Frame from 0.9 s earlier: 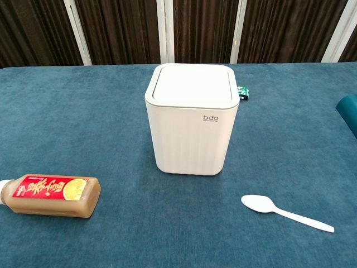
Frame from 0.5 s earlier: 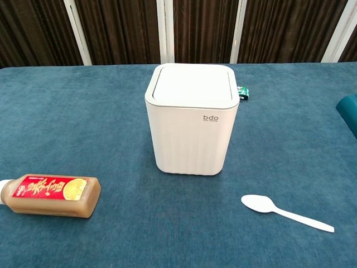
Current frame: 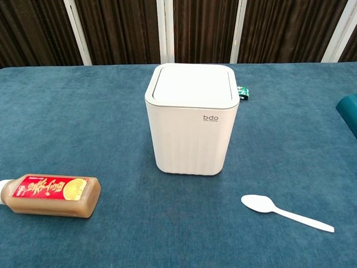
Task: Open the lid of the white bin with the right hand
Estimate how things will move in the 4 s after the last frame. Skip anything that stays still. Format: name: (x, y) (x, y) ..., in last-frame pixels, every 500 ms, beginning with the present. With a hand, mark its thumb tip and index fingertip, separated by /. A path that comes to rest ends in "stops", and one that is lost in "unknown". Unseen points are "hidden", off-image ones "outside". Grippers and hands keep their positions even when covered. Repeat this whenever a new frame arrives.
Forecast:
white bin lid: (193, 85) (193, 85) (193, 85) (193, 85) (193, 85) (193, 85) (192, 85) (193, 79) (195, 50)
right robot hand: outside outside (350, 61)/(339, 25) (320, 87)/(268, 58) (292, 95)/(238, 69) (269, 104)/(219, 83) (257, 119)/(207, 97) (261, 100)/(213, 79) (356, 73)/(343, 39)

